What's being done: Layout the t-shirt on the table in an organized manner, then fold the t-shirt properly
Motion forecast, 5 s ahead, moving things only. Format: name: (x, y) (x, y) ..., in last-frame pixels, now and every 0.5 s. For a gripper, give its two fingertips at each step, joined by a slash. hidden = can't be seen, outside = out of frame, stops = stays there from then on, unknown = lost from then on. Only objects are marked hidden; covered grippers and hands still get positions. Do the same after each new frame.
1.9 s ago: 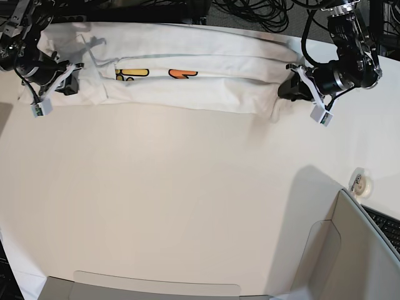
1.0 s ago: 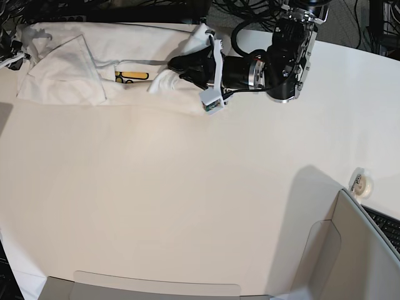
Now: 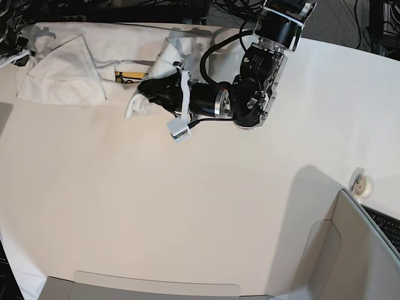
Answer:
robot's left gripper: (143, 91)/(142, 89) (137, 85)/(135, 78) (158, 113)/(152, 101) (178, 106)/(172, 95) (179, 106)/(173, 95) (180, 106)/(174, 95) (180, 106)/(173, 95) (182, 102)/(176, 92) (183, 99)/(177, 91) (182, 99)/(177, 91) (186, 98)/(180, 90)
robot's right gripper: (29, 60)/(28, 60) (28, 62)/(28, 62) (27, 62)/(27, 62) (22, 77)/(11, 75) (33, 70)/(22, 64) (28, 62)/(19, 55) (32, 64)/(24, 56) (39, 61)/(28, 55) (40, 60)/(29, 54) (44, 63)/(33, 56) (54, 63)/(52, 62)

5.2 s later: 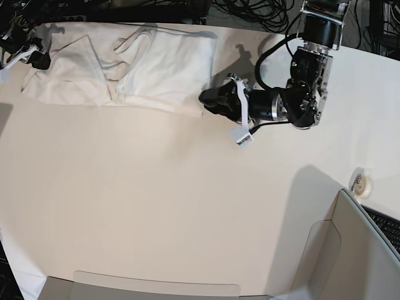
white t-shirt: (122, 67) (126, 74) (162, 75) (171, 78) (174, 78) (176, 78) (179, 78) (178, 79) (175, 80) stops
robot's left gripper: (204, 104)/(200, 98) (240, 69)/(239, 67) (230, 69)/(229, 68) (224, 78)/(223, 78) (224, 81)/(223, 80) (224, 81)/(223, 80) (225, 86)/(224, 85) (225, 86)/(224, 85) (225, 85)/(224, 85) (227, 95)/(226, 94) (227, 95)/(226, 94)
robot's right gripper: (50, 64)/(48, 64) (65, 91)/(63, 92) (148, 89)/(146, 90) (176, 75)/(174, 77) (184, 74)/(182, 76) (197, 76)/(196, 78) (209, 72)/(202, 86) (231, 96)/(220, 120) (169, 102)/(168, 102) (154, 84)/(154, 85) (225, 67)/(225, 68)

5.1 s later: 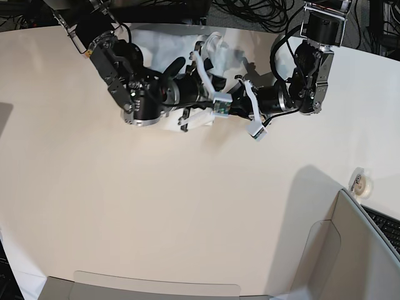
white t-shirt: (172, 79) (172, 79) (172, 79) (172, 79) (172, 78) (171, 84) (166, 83) (167, 87) (167, 88) (162, 90) (139, 97)
robot's left gripper: (226, 95)/(226, 94) (268, 106)/(267, 105) (269, 70)/(268, 69) (216, 58)/(216, 57) (215, 40)/(214, 39) (230, 80)/(229, 79) (214, 105)/(213, 104) (210, 120)/(209, 119) (250, 164)/(249, 163) (279, 130)/(278, 129) (283, 116)/(281, 115)
robot's right gripper: (217, 80)/(217, 81) (143, 154)/(143, 154) (141, 143)/(141, 143) (145, 142)/(145, 142) (147, 140)/(147, 140) (143, 121)/(142, 121) (113, 103)/(113, 103) (76, 119)/(76, 119) (128, 133)/(127, 133) (176, 95)/(176, 95) (166, 95)/(166, 95)

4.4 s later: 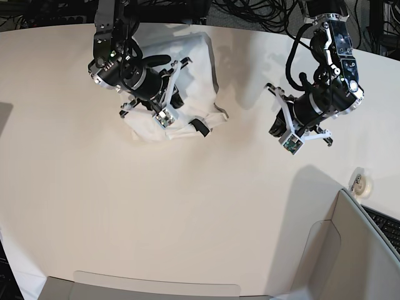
white t-shirt: (167, 88) (144, 96) (108, 98) (52, 93) (19, 89) stops
robot's left gripper: (272, 134)/(271, 133) (281, 117)/(280, 116) (275, 116)/(274, 115) (272, 110)/(271, 109) (272, 110)/(271, 109) (272, 109)/(271, 108) (277, 99)/(275, 98) (289, 79)/(287, 78) (327, 41)/(326, 41) outside outside
robot's right gripper: (178, 102)/(177, 102) (171, 94)/(171, 94) (87, 97)/(87, 97) (18, 87)/(18, 87) (4, 94)/(4, 94) (18, 130)/(18, 130) (66, 107)/(66, 107) (78, 39)/(77, 39) outside outside outside

